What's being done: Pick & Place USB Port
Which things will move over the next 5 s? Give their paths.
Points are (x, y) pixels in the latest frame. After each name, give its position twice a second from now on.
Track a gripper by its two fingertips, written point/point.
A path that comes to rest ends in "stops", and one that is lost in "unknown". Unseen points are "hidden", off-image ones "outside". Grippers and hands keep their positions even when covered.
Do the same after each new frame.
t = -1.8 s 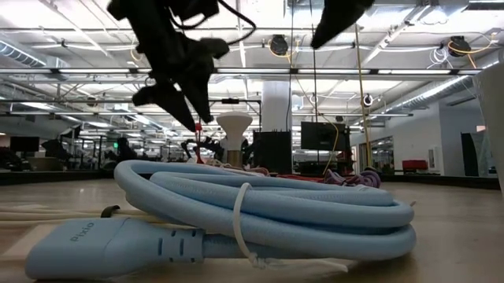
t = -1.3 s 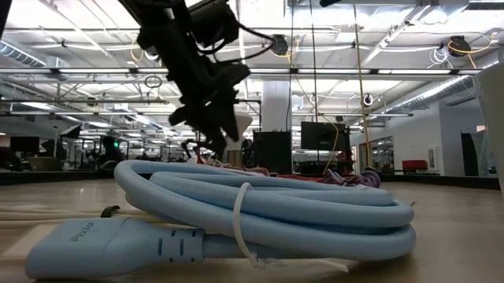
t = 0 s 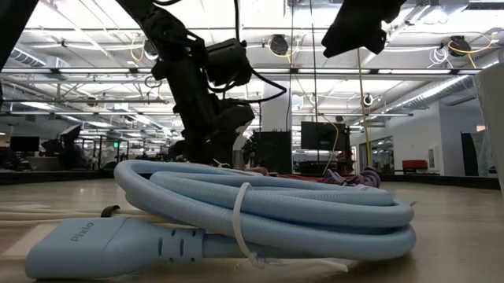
pink coiled cable: (243, 172) (272, 112) hidden hidden hidden hidden hidden hidden hidden hidden hidden
robot's left gripper: (223, 182)/(232, 179) (269, 112)/(269, 111) outside outside outside outside outside outside outside (182, 2)/outside (167, 23)/(177, 6)
robot's right gripper: (323, 47)/(325, 56) outside/(298, 16) outside outside outside outside outside outside outside outside outside

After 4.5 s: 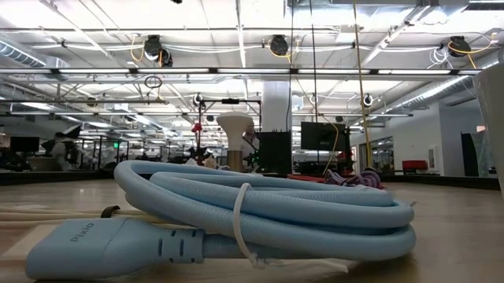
robot's left gripper: (182, 2)/outside (167, 23)/(177, 6) (157, 4)/outside outside outside (136, 131)/(144, 125) (191, 127)/(205, 116) (198, 121)/(211, 108) (183, 102)/(196, 83) (171, 81)/(188, 48) (131, 157)/(149, 130)
robot's right gripper: outside outside outside outside outside outside outside outside (315, 95)/(317, 98) (316, 75)/(317, 79) (324, 59)/(325, 64)

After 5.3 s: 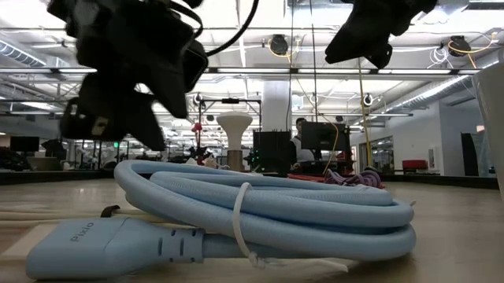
light blue coiled cable: (235, 219) (235, 219) (274, 233) (268, 232) (265, 231) (265, 231) (265, 231) (259, 215) (257, 155) (254, 89) (195, 39)
robot's left gripper: (162, 140)/(181, 110) (194, 148)/(213, 114) (227, 176)/(250, 142) (183, 136)/(189, 111) (194, 145)/(202, 120) (193, 178)/(208, 137) (208, 173)/(228, 127) (197, 210)/(216, 178) (200, 217)/(201, 215) (213, 149)/(214, 147) (166, 83)/(167, 82)

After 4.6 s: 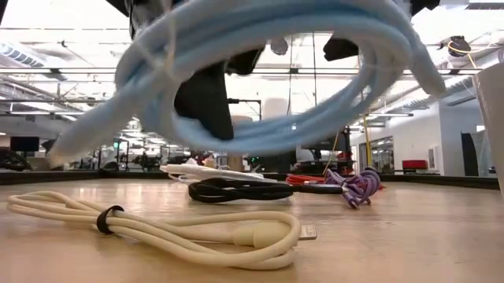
light blue coiled cable: (252, 77) (181, 30) hidden hidden hidden hidden hidden hidden hidden hidden hidden
robot's left gripper: (222, 132)/(223, 131) (170, 60)/(170, 58) (76, 51)/(76, 50) outside outside outside outside outside outside outside outside
robot's right gripper: (325, 53)/(326, 58) (324, 52)/(325, 57) (323, 51)/(324, 57) (321, 54)/(322, 59) (317, 59)/(319, 64) (317, 59)/(319, 64) (314, 54)/(315, 59) stops

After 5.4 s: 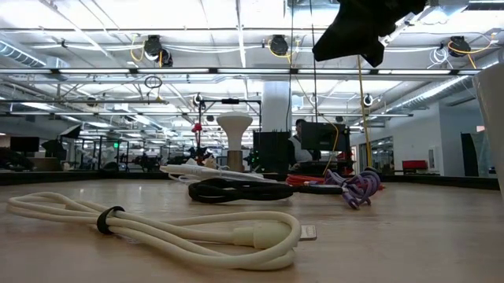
robot's left gripper: outside outside outside outside outside outside outside (174, 95)/(170, 95) (190, 135)/(182, 136) (205, 158)/(198, 161) (211, 174)/(205, 178)
robot's right gripper: (313, 54)/(315, 59) (313, 56)/(315, 60) (313, 56)/(315, 60) (313, 56)/(315, 60) (312, 57)/(314, 62) (312, 57)/(314, 62) (312, 56)/(313, 61) (305, 61)/(308, 66) (295, 50)/(298, 55) (293, 59)/(296, 64) (296, 60)/(299, 66)

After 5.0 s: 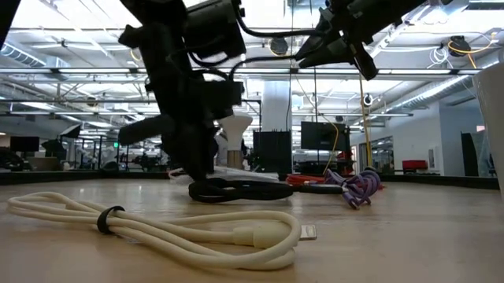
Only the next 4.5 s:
white coiled cable: (226, 175) (223, 161) (219, 125) (152, 52) hidden (122, 41) (154, 41) (168, 35) (170, 25) (170, 15)
robot's left gripper: (211, 174)/(205, 178) (208, 127)/(203, 129) (198, 113)/(197, 113) outside outside outside (132, 2)/(130, 4) outside outside outside
robot's right gripper: (296, 60)/(299, 66) (296, 59)/(300, 64) (296, 59)/(300, 64) (296, 60)/(299, 65) (293, 71)/(297, 76) (242, 44)/(243, 51) outside/(194, 3) outside outside/(175, 14) outside/(193, 29)

